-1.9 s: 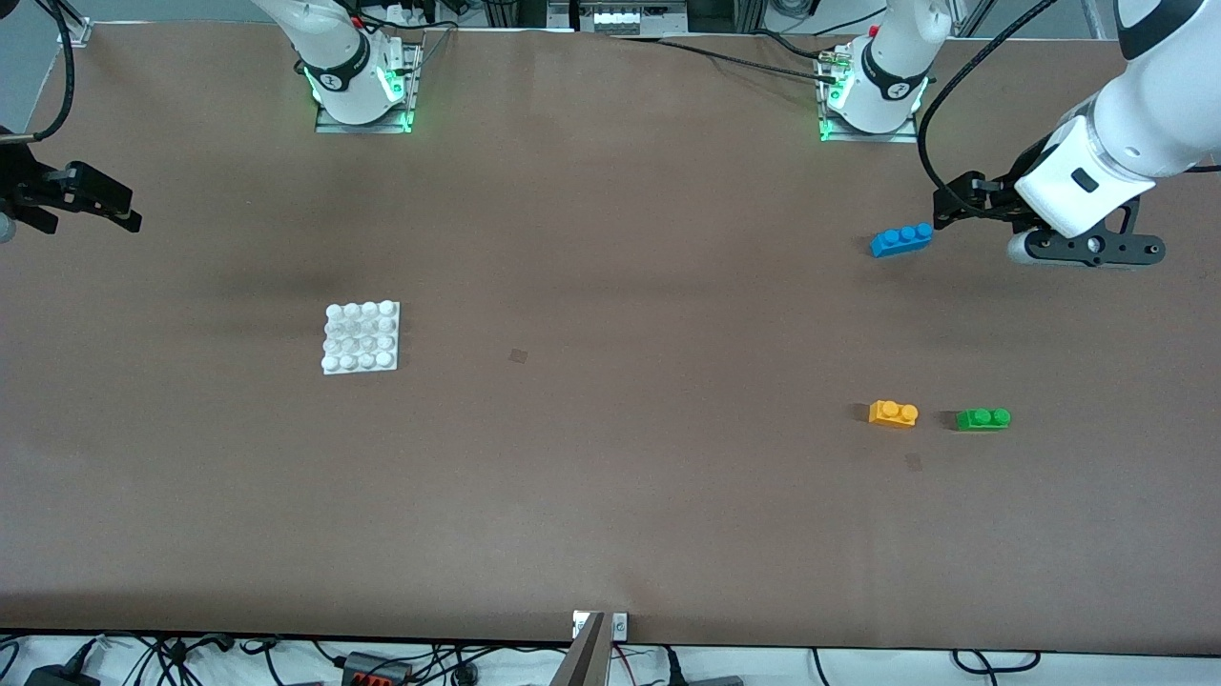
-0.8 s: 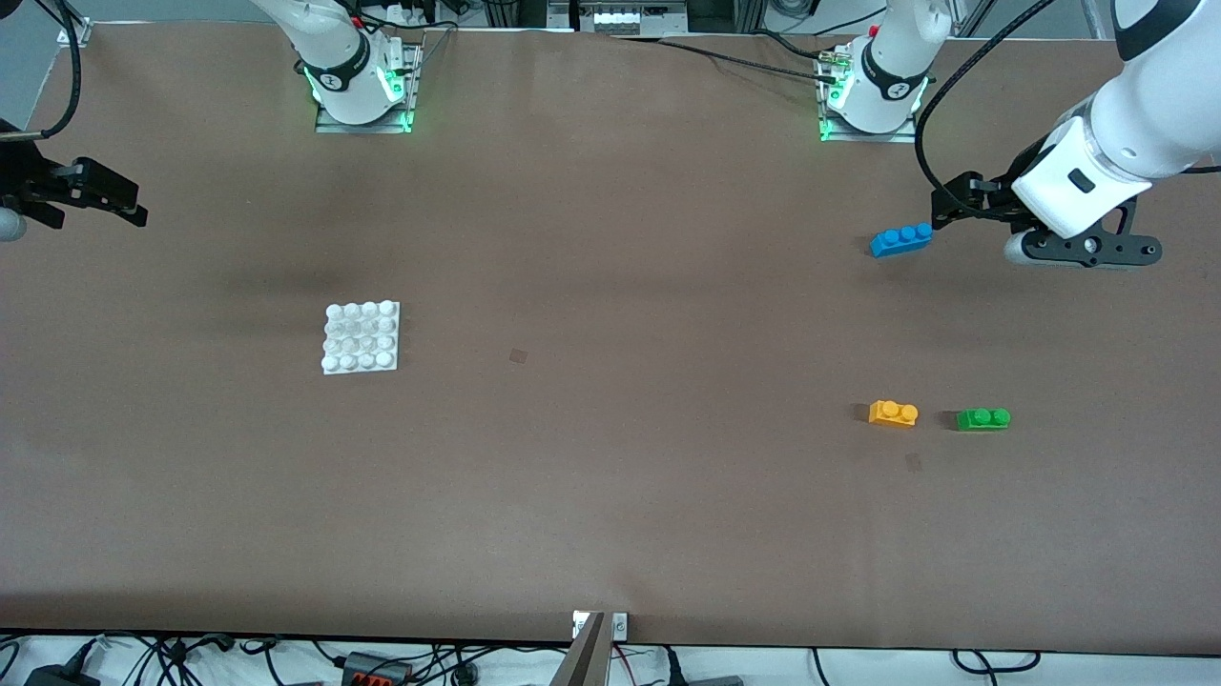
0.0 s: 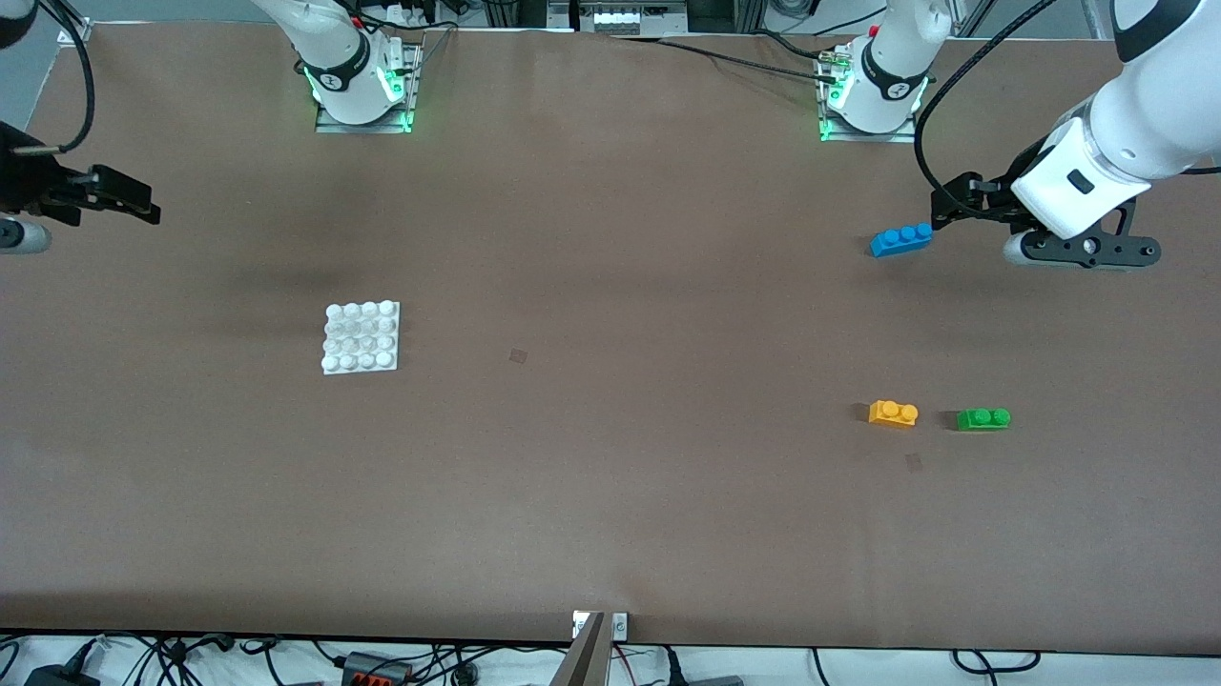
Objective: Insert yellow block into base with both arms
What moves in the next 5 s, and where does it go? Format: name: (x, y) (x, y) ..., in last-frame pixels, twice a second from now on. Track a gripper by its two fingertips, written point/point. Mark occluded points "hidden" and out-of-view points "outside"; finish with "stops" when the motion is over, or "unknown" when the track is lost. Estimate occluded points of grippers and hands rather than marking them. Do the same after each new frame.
white studded base: (361, 337) (361, 337) (361, 337) (361, 337) (361, 337) (362, 337) (364, 337) (411, 334) (482, 337) (545, 337) (593, 331)
robot's left gripper: (935, 223)/(1007, 227) (934, 223)/(1006, 229) (934, 223)/(1006, 229) (934, 223)/(1006, 229) (935, 223)/(1007, 229) (936, 225)/(1008, 231) (940, 305)/(1002, 312) (885, 382)/(938, 385) (875, 408)/(928, 415) stops
robot's right gripper: (82, 219)/(155, 217) (143, 257)/(207, 256) (248, 324)/(297, 324) (296, 338)/(342, 338) (317, 330)/(353, 330) (322, 331)/(353, 331) (325, 332)/(354, 332) (369, 333)/(396, 329) (439, 337)/(466, 332) (505, 336)/(533, 332) (555, 328)/(582, 325)

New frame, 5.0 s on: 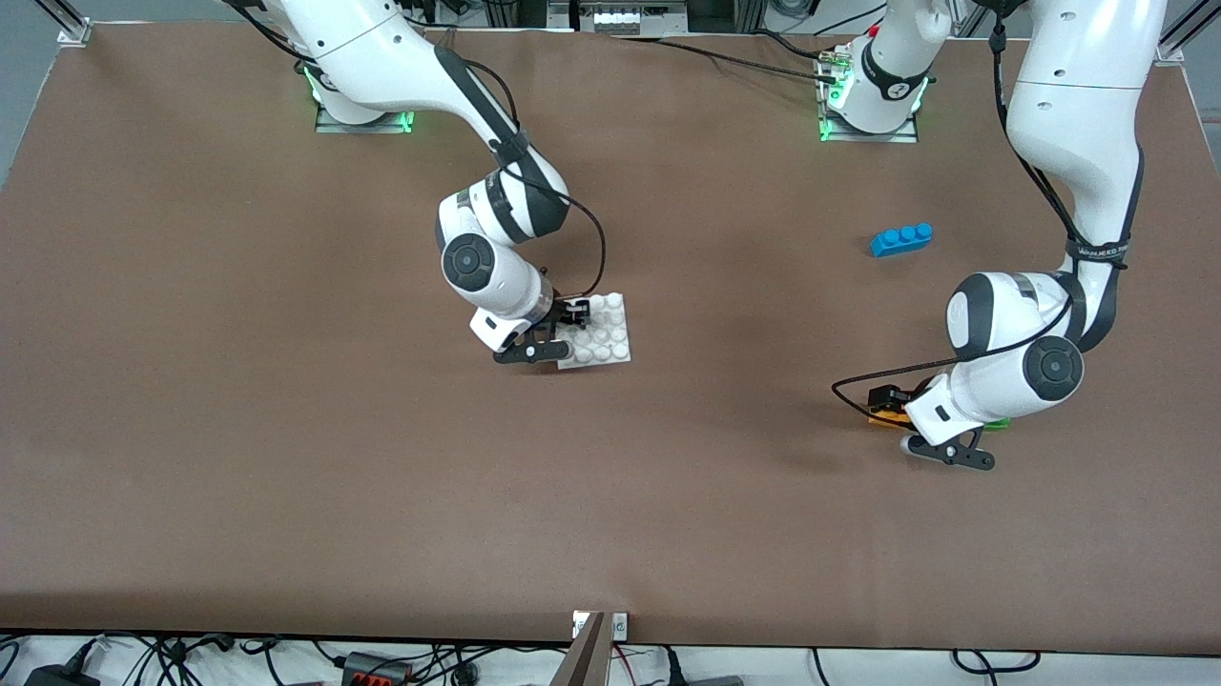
white studded base: (591, 332) (616, 327) (636, 321) (646, 316) stops
yellow block: (893, 414) (893, 414) (893, 414) (893, 414) (893, 414) (893, 414) (893, 414) (891, 414) (884, 401) (825, 369) (764, 345)
robot's left gripper: (874, 408)/(924, 420) (873, 405)/(922, 416) (870, 407)/(919, 418) (871, 408)/(917, 418) (872, 409)/(912, 418) (872, 409)/(912, 418) (873, 411)/(910, 419) (873, 411)/(908, 420) (870, 398)/(906, 409) (808, 360)/(845, 371) (745, 337)/(782, 344)
robot's right gripper: (553, 328)/(580, 326) (588, 317)/(614, 317) (601, 315)/(628, 314) (610, 311)/(639, 310) (570, 312)/(619, 309) (359, 277)/(423, 268) (161, 243)/(233, 227) (98, 226)/(172, 211) (66, 199)/(144, 192) (56, 210)/(129, 210) (63, 212)/(135, 214)

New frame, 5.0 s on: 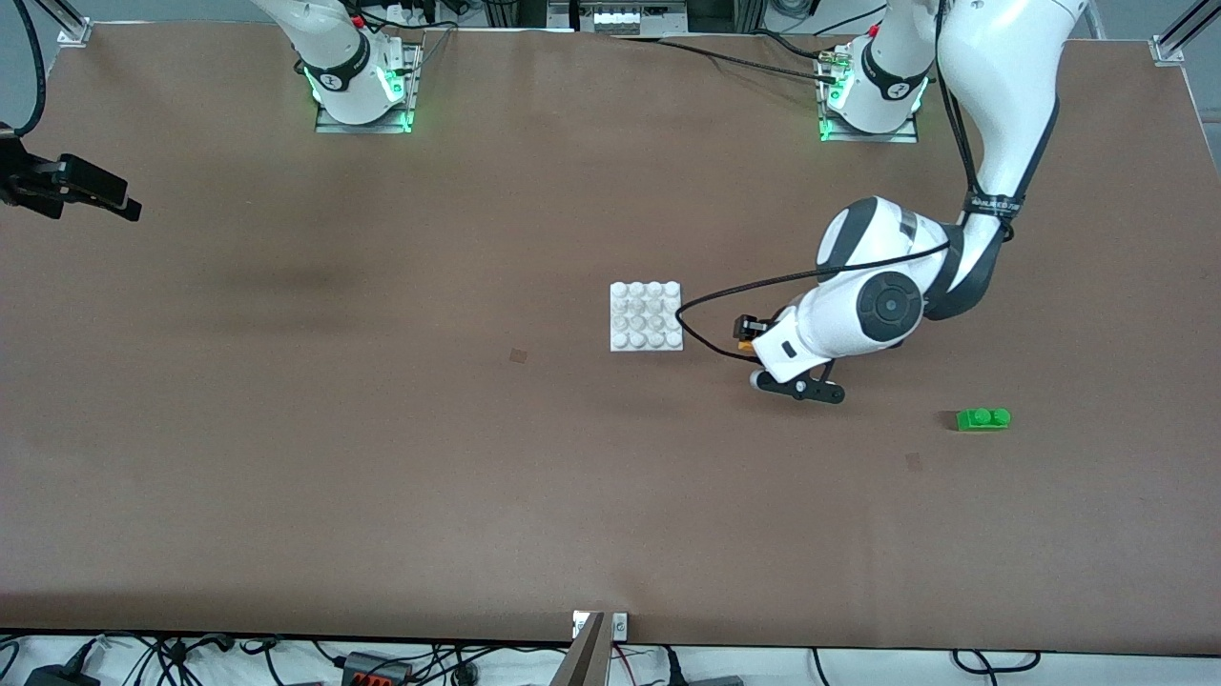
yellow block: (759, 343) (704, 326) (672, 312) (661, 306) (657, 302) stops
robot's left gripper: (742, 336)/(778, 343) (686, 323)/(723, 327) (644, 312)/(681, 316) (633, 306)/(668, 310) stops
robot's right gripper: (63, 212)/(135, 214) (71, 226)/(147, 227) (76, 239)/(151, 239) (72, 239)/(147, 239) (71, 239)/(147, 240) (70, 238)/(146, 240) stops

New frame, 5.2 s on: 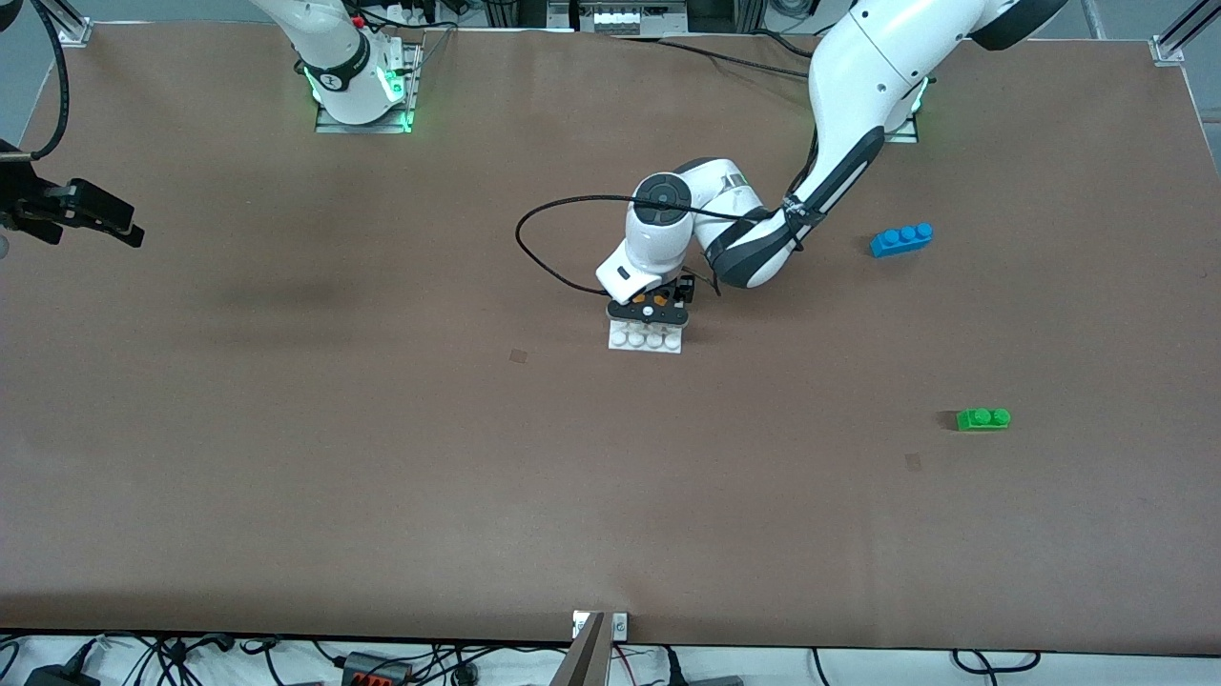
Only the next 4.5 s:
robot's left gripper: (624, 299)/(667, 303) (629, 309)/(679, 313) (674, 324)/(728, 328) (737, 303)/(795, 315) (828, 272)/(892, 288) (904, 219)/(975, 230) (903, 209)/(975, 223) (912, 212)/(984, 225) (926, 216)/(997, 228) (929, 218)/(1001, 228)

